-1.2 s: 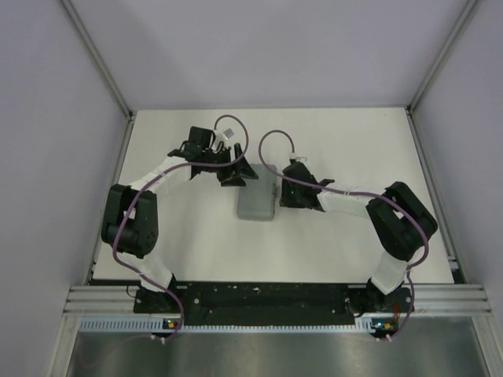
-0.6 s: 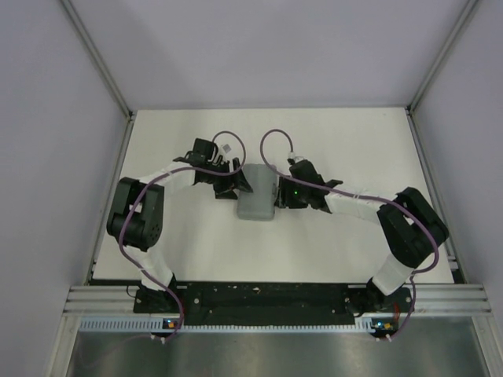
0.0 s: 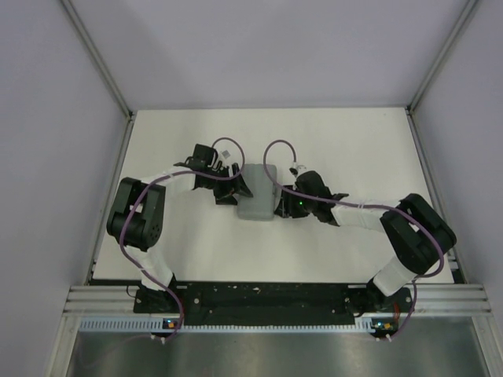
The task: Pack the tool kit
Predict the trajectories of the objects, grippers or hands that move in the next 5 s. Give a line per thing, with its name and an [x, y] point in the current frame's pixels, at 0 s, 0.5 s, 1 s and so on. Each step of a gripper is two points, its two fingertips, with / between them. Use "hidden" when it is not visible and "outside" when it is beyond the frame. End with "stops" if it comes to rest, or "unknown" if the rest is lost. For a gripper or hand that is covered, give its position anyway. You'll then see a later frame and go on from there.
robot's right gripper: [276, 211]/[285, 211] [277, 209]/[283, 209] [275, 209]/[279, 209] [275, 212]/[278, 212] [276, 210]/[279, 210] [273, 210]/[276, 211] [281, 205]/[286, 206] [276, 201]/[287, 202] [270, 196]/[277, 196] [267, 190]/[282, 191] [263, 184]/[274, 184]

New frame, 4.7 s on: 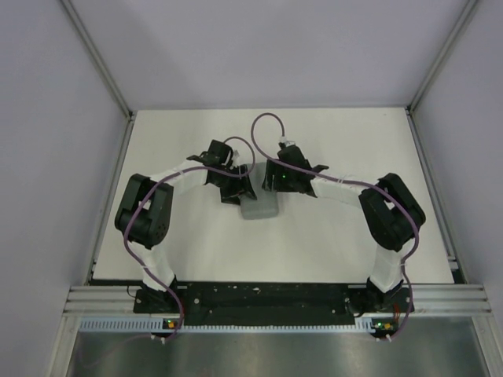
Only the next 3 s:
robot's left gripper: [241, 204]/[255, 199] [241, 203]/[255, 198] [241, 203]/[255, 198] [242, 203]/[256, 198] [242, 204]/[256, 197] [229, 189]/[251, 182] [193, 187]/[219, 182]
robot's right gripper: [265, 186]/[280, 187] [263, 184]/[274, 184] [263, 184]/[272, 183] [262, 183]/[272, 184] [264, 180]/[272, 183] [294, 188]/[309, 191] [348, 185]/[378, 192]

